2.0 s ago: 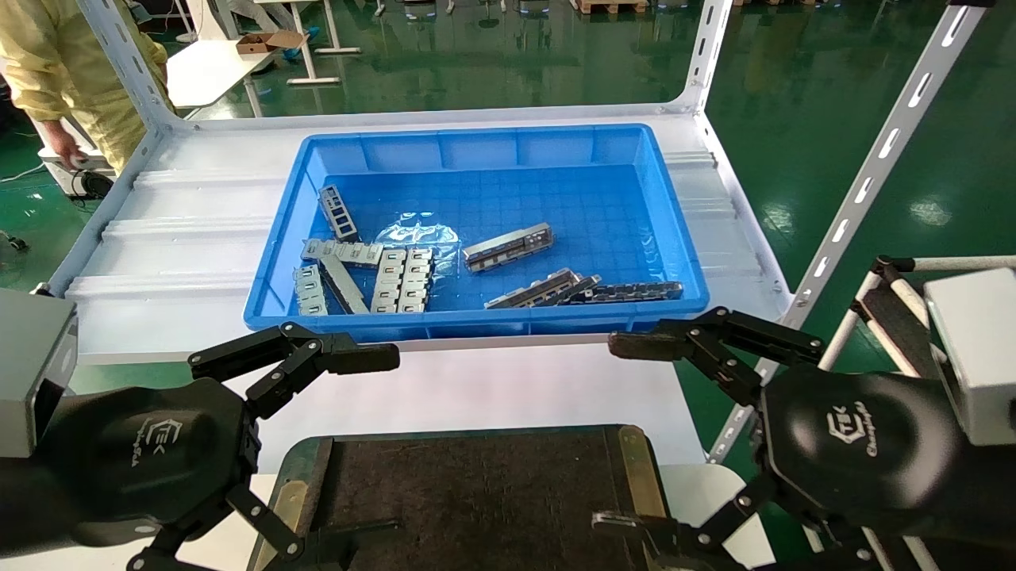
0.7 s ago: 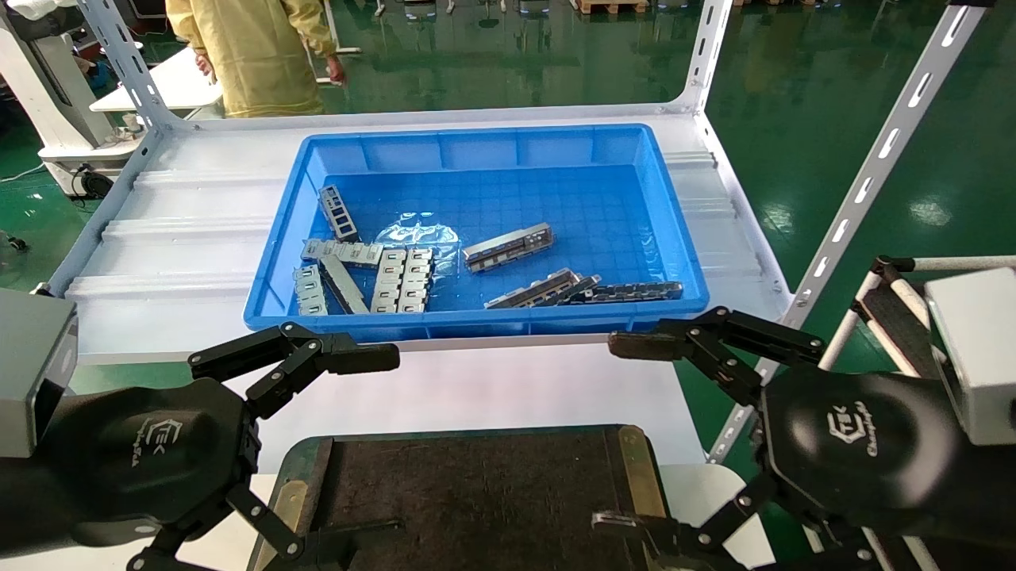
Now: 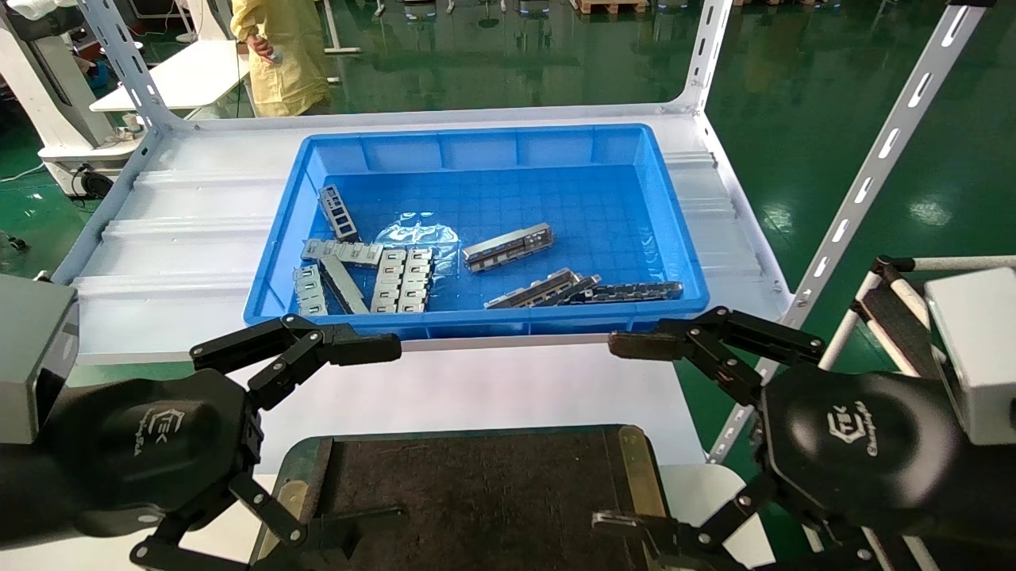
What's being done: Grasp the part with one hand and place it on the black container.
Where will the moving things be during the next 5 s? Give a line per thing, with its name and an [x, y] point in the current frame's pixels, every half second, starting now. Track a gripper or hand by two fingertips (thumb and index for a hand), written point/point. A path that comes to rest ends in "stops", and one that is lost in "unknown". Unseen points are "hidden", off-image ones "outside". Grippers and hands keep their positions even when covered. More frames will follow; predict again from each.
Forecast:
silver metal part: [508, 246] [508, 246] [508, 246] [508, 246] [508, 246] [508, 246] [507, 245] [503, 229] [514, 231] [550, 294] [586, 357]
hand on the left: [268, 48]/[273, 59] [237, 62]/[243, 75] [181, 62]/[173, 71] [178, 52]/[167, 56] [221, 57]/[214, 65] [187, 73]/[176, 81] [186, 81]/[181, 90] outside [47, 136]/[49, 151] [42, 114]/[44, 128] [37, 93]/[40, 104]
hand on the right: outside outside outside [281, 60]/[294, 68] [283, 67]/[294, 76] [295, 87]/[303, 97] [265, 103]/[271, 113] outside outside outside outside
robot's left gripper: [395, 487]/[390, 356] [447, 364]/[422, 276] [498, 280]/[466, 223] [505, 244]/[466, 202] [511, 253]/[471, 214] [512, 264]/[476, 229] [506, 264]/[479, 240] [496, 246]/[485, 237] [504, 200]/[496, 194] [565, 208]/[557, 201] [576, 321]/[569, 312]
robot's right gripper: [661, 507]/[662, 368] [661, 507]/[662, 368] [661, 507]/[662, 368] [661, 507]/[662, 368] [661, 507]/[662, 368] [656, 500]/[658, 372] [642, 474]/[644, 389] [633, 443]/[635, 413] [633, 431]/[633, 424] stops

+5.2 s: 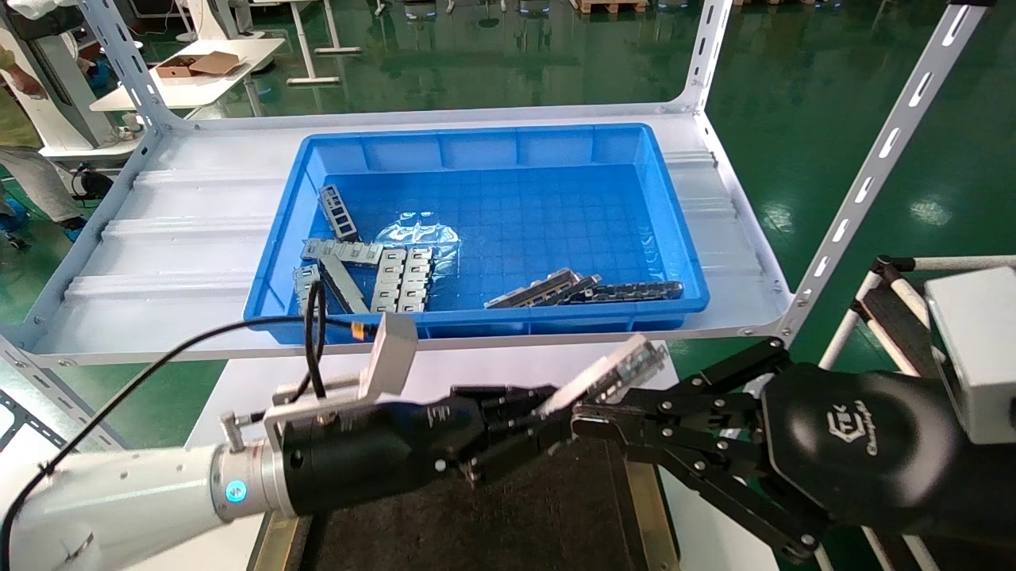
silver metal part: [600, 382] [573, 420] [545, 458] [526, 479] [520, 475] [513, 481] stops
robot's left gripper: [574, 394]/[568, 385] [553, 502]/[545, 497] [537, 512]/[528, 510] [527, 492]/[518, 491] [523, 489]/[514, 488] [515, 494]/[506, 494] [513, 498]/[503, 498] [517, 498]/[500, 498] [531, 476]/[496, 474] [536, 465]/[488, 452] [530, 486]/[486, 452]
robot's right gripper: [633, 431]/[633, 424] [633, 431]/[633, 424] [633, 431]/[633, 424] [633, 431]/[633, 424] [633, 431]/[633, 424] [633, 431]/[633, 424] [633, 432]/[633, 423] [634, 446]/[635, 410] [644, 478]/[646, 385] [657, 502]/[659, 371] [661, 507]/[662, 368]

